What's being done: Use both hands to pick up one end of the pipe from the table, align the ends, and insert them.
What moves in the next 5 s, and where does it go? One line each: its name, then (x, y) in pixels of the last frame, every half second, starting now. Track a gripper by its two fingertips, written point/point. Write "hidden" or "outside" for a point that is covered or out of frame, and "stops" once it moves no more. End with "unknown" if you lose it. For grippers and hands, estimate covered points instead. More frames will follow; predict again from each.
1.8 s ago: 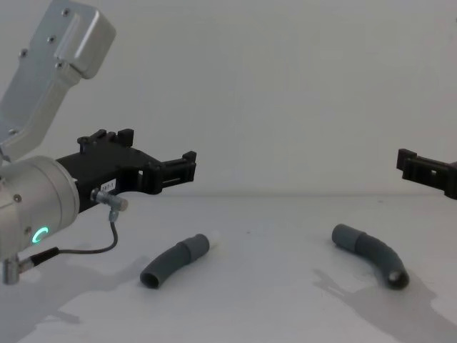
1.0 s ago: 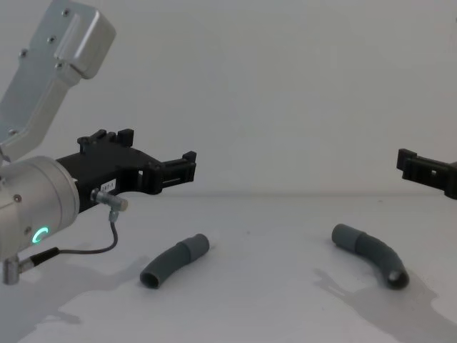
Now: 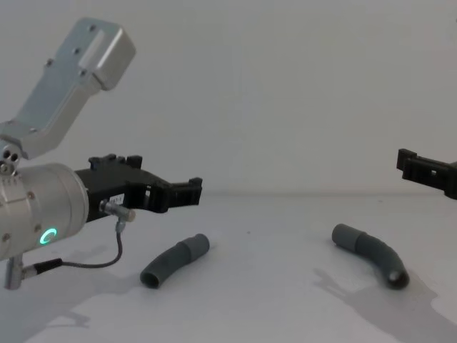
gray hose with white connector: (178, 258) (178, 258) (178, 258) (178, 258) (178, 258) (174, 254) (174, 255) (175, 256) (172, 255) (169, 254) (167, 254)
robot's left gripper: (141, 161)/(198, 184) (143, 195)/(195, 219) (146, 209)/(195, 231) (152, 213)/(199, 234) (150, 220)/(195, 241) (154, 225)/(198, 247) (154, 232)/(198, 254) (154, 236)/(198, 258) (160, 240)/(192, 257) (162, 242)/(190, 256) (164, 244)/(187, 255)

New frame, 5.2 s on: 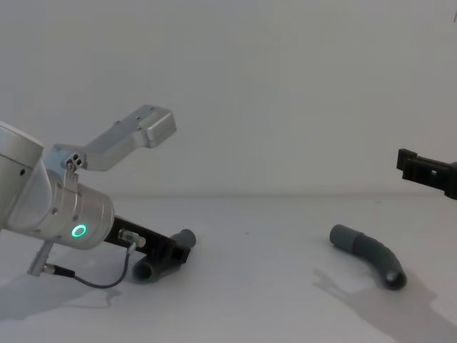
robot's right gripper: (409, 165)/outside (409, 165)/outside (390, 177)/(452, 163) (369, 192)/(425, 175) (364, 202)/(416, 185) (360, 221)/(410, 203) (358, 237)/(407, 220) (357, 249)/(405, 233) (352, 258)/(399, 241) (349, 268)/(396, 250) (352, 270)/(393, 254)

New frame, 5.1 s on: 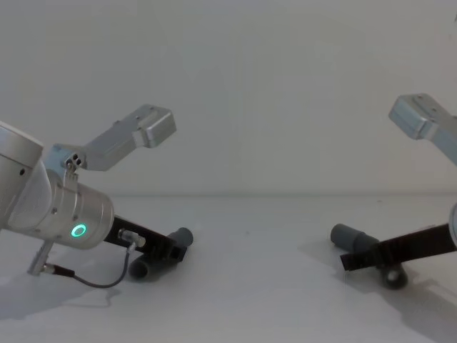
gray hose with white connector: (163, 252) (163, 252) (163, 252) (166, 245) (186, 201) (199, 178) (205, 189) (211, 202) (218, 205) (225, 207) (231, 210)
gray hose with socket end: (371, 252) (366, 255) (365, 256) (367, 249) (379, 214) (390, 213) (398, 228) (404, 240) (403, 237) (400, 232) (394, 232)
robot's left gripper: (166, 245)/(183, 253) (166, 245)/(183, 253) (167, 245)/(183, 253) (168, 240)/(184, 249) (190, 193)/(206, 203) (207, 161)/(223, 171) (208, 186)/(222, 198) (222, 194)/(233, 209) (231, 196)/(240, 212) (239, 199)/(246, 217) (245, 202)/(252, 220)
robot's right gripper: (354, 269)/(391, 255) (365, 265)/(381, 259) (367, 265)/(381, 260) (368, 262)/(382, 257) (379, 221)/(392, 215) (389, 217)/(400, 208) (403, 247)/(409, 234) (410, 255)/(414, 240) (408, 243)/(411, 228) (402, 243)/(405, 229) (395, 242)/(398, 229)

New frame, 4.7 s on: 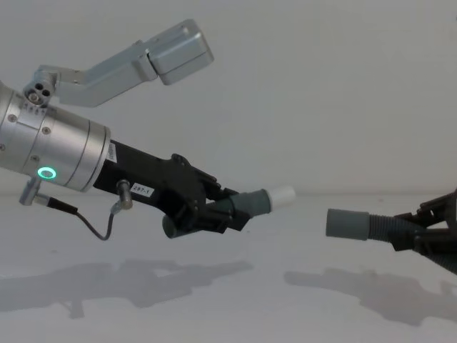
gray hose with white connector: (228, 209) (233, 212) (239, 212) (243, 216) (246, 222) (246, 223) (245, 226) (235, 232) (225, 237) stops
gray hose with socket end: (398, 233) (391, 231) (388, 229) (386, 230) (386, 226) (381, 225) (377, 224) (370, 226) (363, 228) (358, 231) (355, 233)
robot's left gripper: (241, 200)/(248, 218) (247, 203)/(254, 220) (252, 204)/(259, 221) (256, 208)/(263, 226) (258, 214)/(265, 232) (259, 217)/(267, 235) (257, 219)/(264, 237) (247, 227)/(252, 246) (239, 229)/(243, 248) (238, 229)/(242, 248) (240, 233)/(244, 251)
robot's right gripper: (399, 243)/(402, 230) (392, 240)/(396, 228) (390, 238)/(393, 226) (387, 240)/(390, 228) (386, 235)/(390, 223) (384, 227)/(388, 216) (375, 232)/(378, 221) (369, 232)/(372, 221) (359, 233)/(362, 222) (349, 238)/(353, 227) (346, 238)/(349, 227)

